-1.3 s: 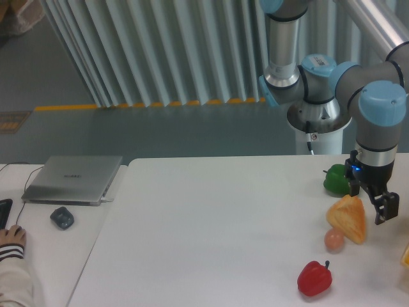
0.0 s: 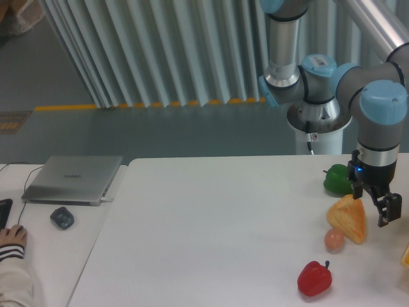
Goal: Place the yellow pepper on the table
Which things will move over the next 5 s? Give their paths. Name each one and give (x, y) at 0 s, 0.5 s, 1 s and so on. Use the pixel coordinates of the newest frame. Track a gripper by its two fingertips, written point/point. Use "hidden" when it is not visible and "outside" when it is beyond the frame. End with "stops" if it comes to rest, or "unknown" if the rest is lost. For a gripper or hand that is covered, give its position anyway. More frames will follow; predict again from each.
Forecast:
gripper: (388, 226)/(362, 200) (390, 228)/(364, 202) outside/(400, 202) outside outside outside outside outside outside outside outside

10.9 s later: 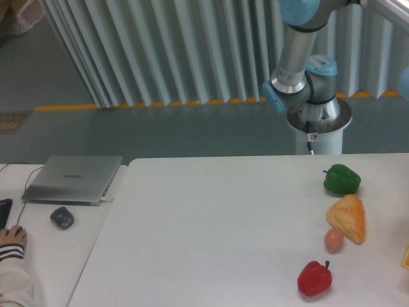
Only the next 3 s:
yellow bell pepper: hidden (385, 221) (349, 218) (313, 215) (293, 217) (293, 228) (298, 230)
gripper: outside (401, 227)/(386, 208) (351, 231)/(337, 213) (313, 218)/(302, 199) (293, 224)/(283, 204) (298, 236)/(288, 217) (305, 238)/(294, 218)

